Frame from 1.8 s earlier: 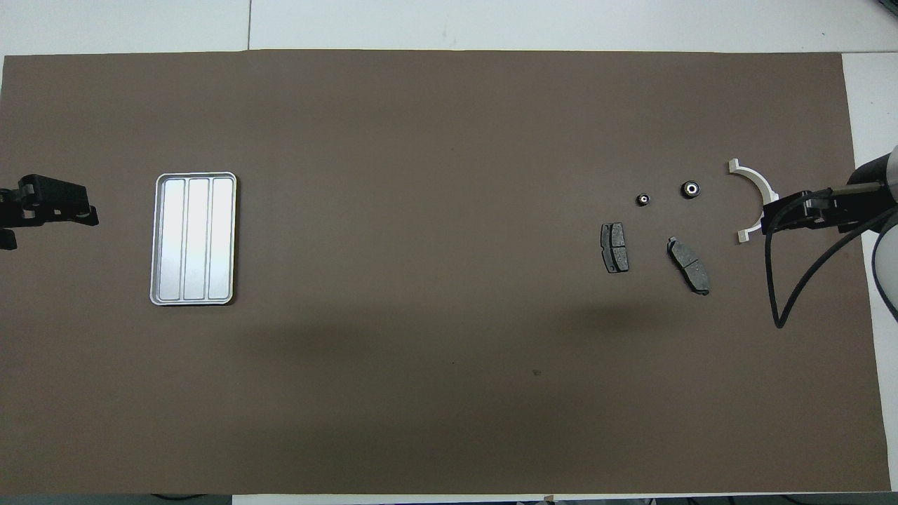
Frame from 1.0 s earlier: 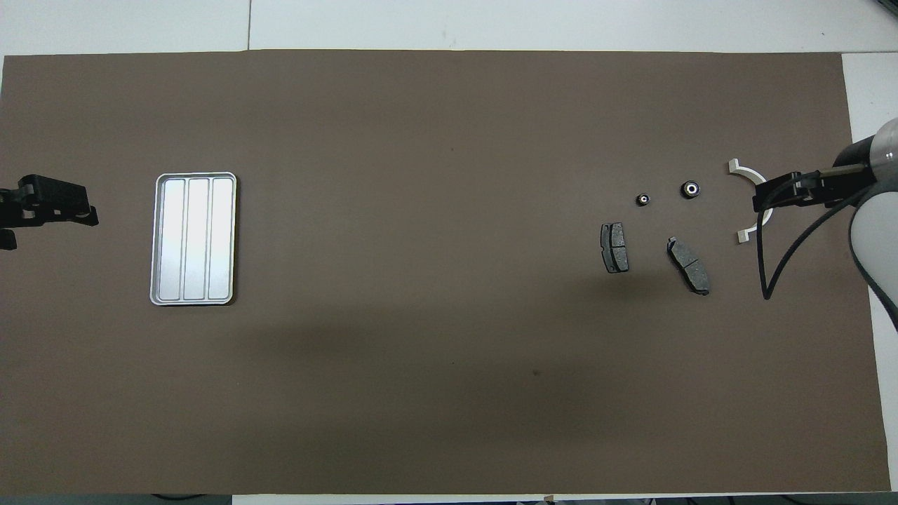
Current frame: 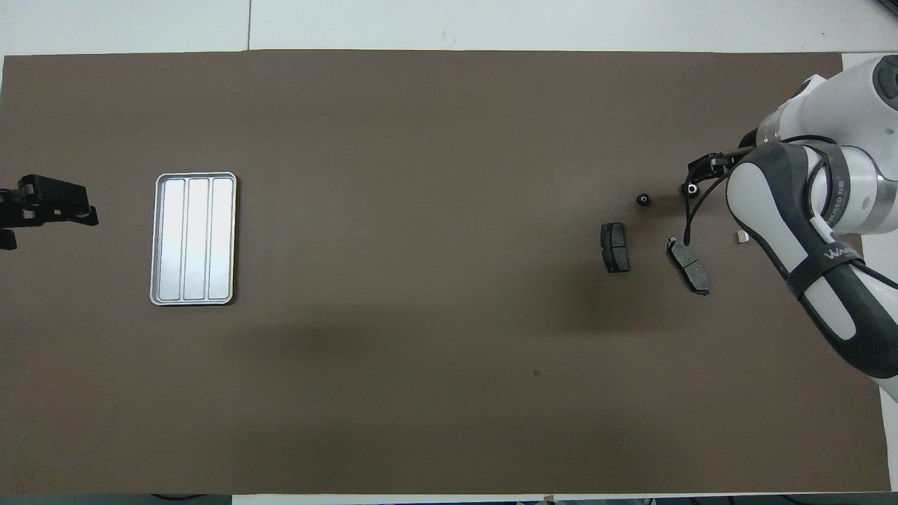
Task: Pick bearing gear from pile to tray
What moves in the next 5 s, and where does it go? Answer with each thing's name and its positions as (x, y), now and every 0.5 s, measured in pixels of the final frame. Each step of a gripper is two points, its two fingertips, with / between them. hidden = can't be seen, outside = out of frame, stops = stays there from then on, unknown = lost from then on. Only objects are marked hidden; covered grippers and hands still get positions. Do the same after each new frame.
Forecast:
larger black bearing gear: (690, 189) (690, 189) (690, 189) hidden hidden hidden hidden hidden hidden hidden (436, 243)
robot's left gripper: (87, 216)/(10, 239) (87, 216)/(10, 239) (87, 216)/(10, 239) (87, 216)/(10, 239) (87, 216)/(10, 239) (87, 216)/(10, 239) (87, 216)/(10, 239) (87, 216)/(10, 239) (91, 216)/(13, 238) (109, 224)/(33, 245) (195, 210)/(135, 250)
robot's right gripper: (745, 171)/(695, 177) (730, 176)/(682, 182) (722, 184)/(675, 189) (709, 188)/(669, 193) (697, 188)/(680, 190) (673, 148)/(650, 150) (469, 215)/(447, 215) (438, 226)/(419, 226) (443, 240)/(425, 241) (447, 245)/(426, 246) (543, 172)/(490, 175)

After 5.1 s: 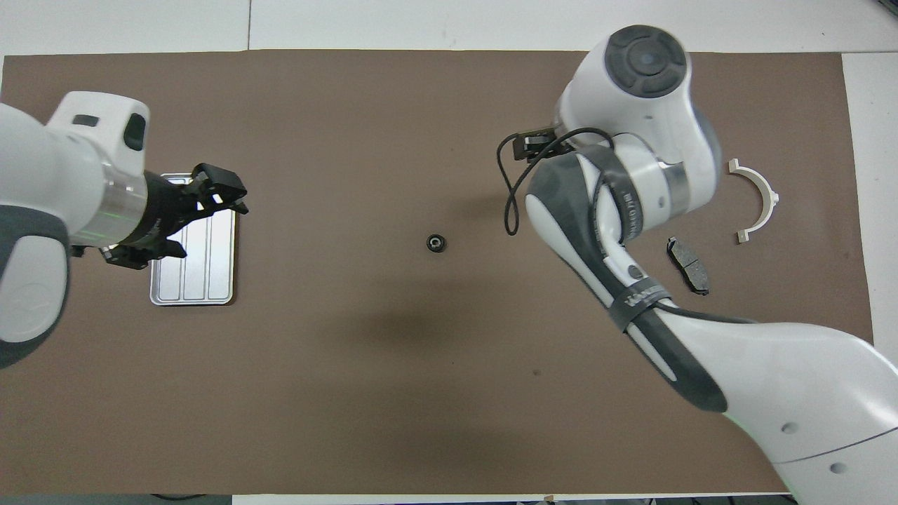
larger black bearing gear: (436, 243) (436, 243) (436, 243) (436, 243) (436, 243) hidden (406, 234) (336, 240) (215, 259) (181, 261) (192, 268)
robot's left gripper: (237, 206)/(179, 247) (387, 172)/(348, 212) (436, 203)/(401, 238) (449, 224)/(414, 256) (440, 232)/(425, 246) (442, 235)/(429, 248) (431, 235)/(418, 247) (346, 228)/(330, 241) (217, 254)/(198, 264) (189, 252)/(172, 261) (196, 263)/(179, 270)
robot's right gripper: (585, 151)/(530, 157) (680, 152)/(627, 163) (675, 181)/(625, 191) (678, 190)/(630, 200) (668, 192)/(621, 202) (657, 200)/(625, 206) (656, 193)/(643, 195) (679, 148)/(664, 151) (522, 172)/(506, 174) (433, 218)/(418, 220) (424, 232)/(411, 233)

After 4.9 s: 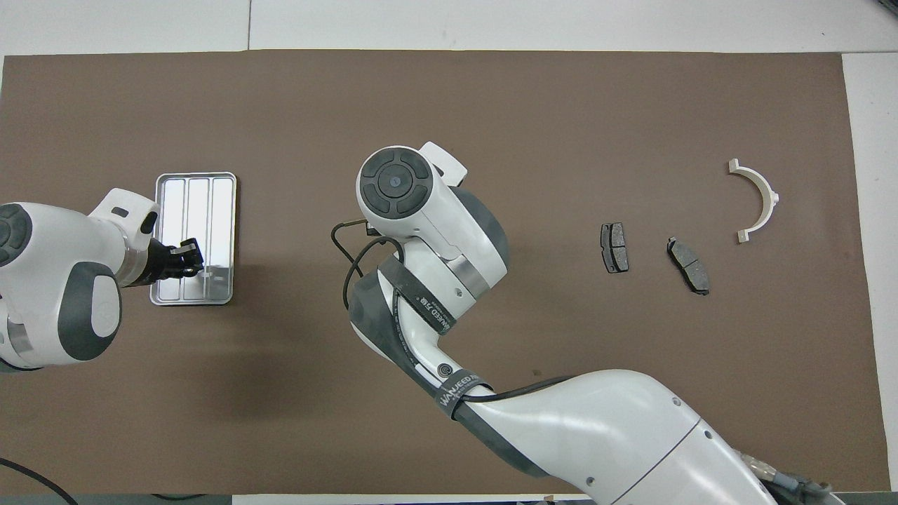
robot's left gripper: (196, 262)/(179, 270) (201, 263)/(184, 270) (204, 261)/(181, 271) (200, 236)/(152, 257) (271, 194)/(223, 225) (397, 194)/(355, 226) (431, 207)/(394, 236) (434, 214)/(401, 242) (441, 219)/(408, 248) (437, 223)/(411, 246) (423, 227)/(415, 235)
robot's right gripper: (422, 228)/(409, 229) (427, 240)/(415, 242) (430, 244)/(418, 245) (450, 237)/(416, 241) (622, 118)/(564, 132) (803, 108)/(738, 126) (830, 182)/(761, 191) (846, 205)/(772, 213) (847, 213)/(773, 220) stops

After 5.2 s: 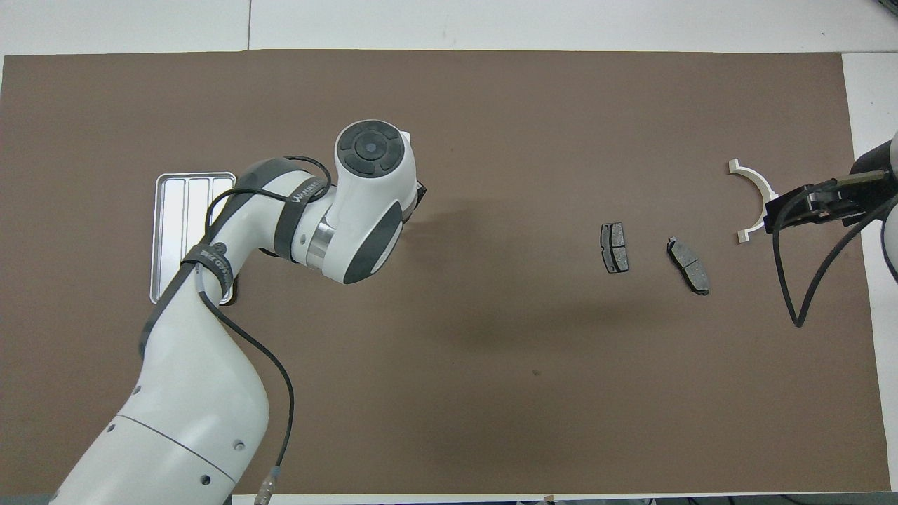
smaller black bearing gear: hidden (237, 216) (184, 215) (188, 220) stops
robot's left gripper: (399, 219)/(391, 228) (260, 209)/(248, 216) (181, 207)/(169, 214) (191, 216)/(180, 222) (195, 217)/(184, 223) (203, 212)/(173, 228) (178, 202)/(129, 228) (120, 215)/(60, 247) (89, 229)/(20, 258) (106, 227)/(38, 253) (99, 215)/(29, 235)

